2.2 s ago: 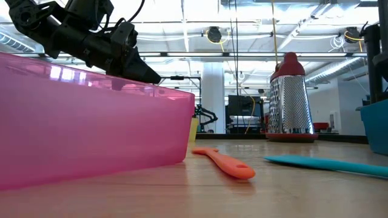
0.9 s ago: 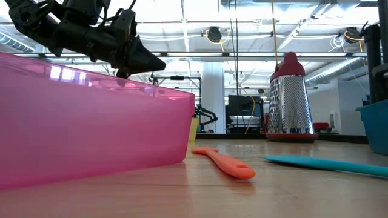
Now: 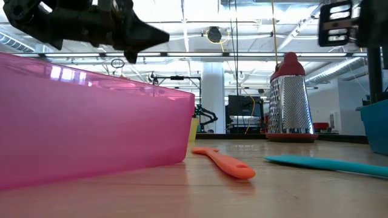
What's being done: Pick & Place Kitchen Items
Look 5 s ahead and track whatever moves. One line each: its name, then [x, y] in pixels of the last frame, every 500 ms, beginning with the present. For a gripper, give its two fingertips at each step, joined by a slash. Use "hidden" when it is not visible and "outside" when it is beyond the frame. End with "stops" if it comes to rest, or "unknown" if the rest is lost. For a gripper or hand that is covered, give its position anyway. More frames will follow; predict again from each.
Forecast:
pink plastic bin: [90, 123] [90, 123] [90, 123] [90, 123] [90, 123] [90, 123] [89, 123] [78, 123] [71, 123] [68, 123] [65, 123]
robot's left gripper: [169, 37]/[169, 36] [170, 22]/[168, 14] [201, 4]/outside outside [241, 52]/[249, 37] [233, 52]/[241, 37] [173, 104]/[177, 100] [143, 108]/[142, 108] [110, 83]/[109, 83] [73, 112]/[69, 116] [66, 105]/[63, 111]
robot's right gripper: outside [284, 29]/[278, 32] [271, 37]/[262, 41] [267, 43]/[257, 47] [264, 39]/[254, 37] [247, 44]/[243, 40] [246, 47]/[242, 44] [246, 47]/[242, 46] [247, 50]/[243, 51] [252, 48]/[245, 50] [254, 45]/[246, 48]

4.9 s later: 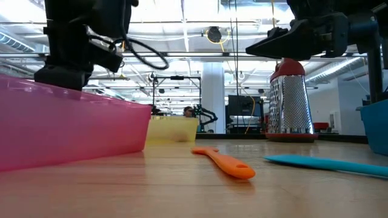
orange silicone spatula: [225, 162] [225, 162] [225, 162] [225, 162] [225, 162] [226, 161] [230, 157] [227, 155] [222, 152] [218, 153] [216, 153]
robot's left gripper: [71, 108]/[68, 113] [69, 92]/[67, 97] [174, 44]/[180, 35] [222, 102]/[237, 86] [215, 130]/[231, 123] [206, 145]/[224, 138] [211, 160]/[226, 157] [222, 153]/[229, 152] [226, 145]/[239, 147] [216, 168]/[228, 170] [219, 168]/[220, 168]
robot's right gripper: [254, 46]/[246, 47] [261, 48]/[250, 51] [259, 43]/[249, 46] [260, 44]/[249, 50] [273, 62]/[262, 69] [278, 60]/[267, 67] [283, 59]/[270, 66] [284, 62]/[270, 68] [284, 60]/[270, 67] [283, 59]/[269, 67] [282, 57]/[269, 64]

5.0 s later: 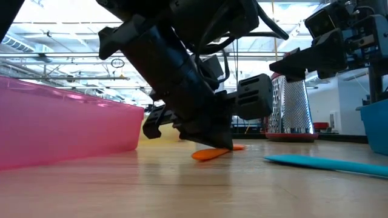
orange silicone spatula: [216, 153] [216, 153] [210, 153] [208, 152] stops
robot's left gripper: [219, 168]/[220, 168] [229, 144]/[229, 144] [223, 153]/[237, 153] [221, 153]/[234, 153] [222, 138]/[235, 137] [209, 147]/[223, 147] [207, 156]/[208, 157] [214, 152]/[214, 152] [218, 126]/[218, 126] [198, 142]/[213, 142] [207, 153]/[210, 153]
robot's right gripper: [282, 57]/[269, 64] [283, 66]/[270, 76] [259, 130]/[251, 126] [238, 152]/[231, 142] [237, 154]/[233, 149] [234, 150]/[234, 150] [227, 143]/[226, 141] [226, 136]/[227, 142] [229, 138]/[231, 145] [228, 136]/[229, 144] [227, 135]/[230, 144]

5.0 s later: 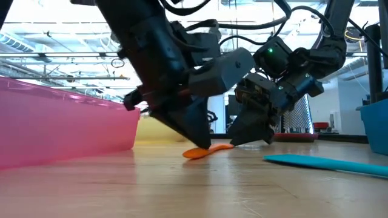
orange silicone spatula: [205, 151] [203, 152] [206, 148] [202, 150] [198, 150] stops
robot's left gripper: [207, 153]/[210, 153] [221, 138]/[221, 138] [201, 141]/[206, 141] [201, 156]/[205, 156] [201, 107]/[204, 107] [182, 136]/[186, 137] [201, 135]/[205, 135] [188, 132]/[192, 132] [192, 142]/[196, 142] [196, 143]/[200, 143] [192, 146]/[207, 146]

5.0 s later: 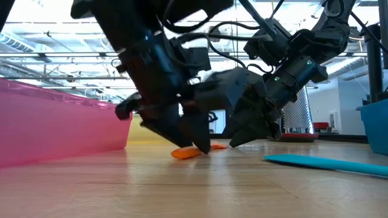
orange silicone spatula: [197, 151] [200, 150] [204, 150] [206, 149] [207, 149] [209, 148] [211, 148] [213, 148] [214, 149] [249, 149] hidden
robot's left gripper: [192, 146]/[207, 146] [193, 166]/[201, 166] [199, 160]/[203, 160] [206, 154]/[210, 155] [207, 154]/[211, 154] [204, 154]/[209, 155] [203, 156]/[207, 156] [203, 155]/[207, 156] [203, 154]/[207, 155] [203, 105]/[207, 105] [206, 100]/[209, 100]
robot's right gripper: [223, 136]/[229, 145] [218, 130]/[224, 139] [216, 122]/[222, 131] [221, 126]/[224, 134] [223, 138]/[225, 146] [231, 150]/[232, 156] [258, 168]/[257, 172] [262, 164]/[259, 171] [264, 168]/[264, 169] [283, 143]/[283, 144] [339, 50]/[339, 50]

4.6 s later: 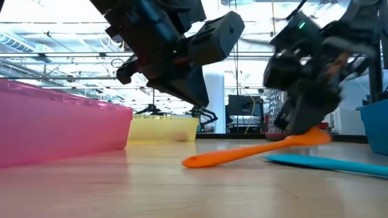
robot's left gripper: [204, 101]/[208, 101] [205, 100]/[209, 100] [206, 100]/[210, 100] [206, 101]/[210, 100] [207, 102]/[211, 102] [211, 105]/[214, 105] [286, 76]/[295, 74] [355, 60]/[376, 44] outside [369, 171]/[380, 182] [316, 169]/[316, 170]
robot's right gripper: [294, 137]/[294, 137] [366, 31]/[365, 31] outside outside outside outside outside outside/[318, 18] outside outside outside/[313, 3]

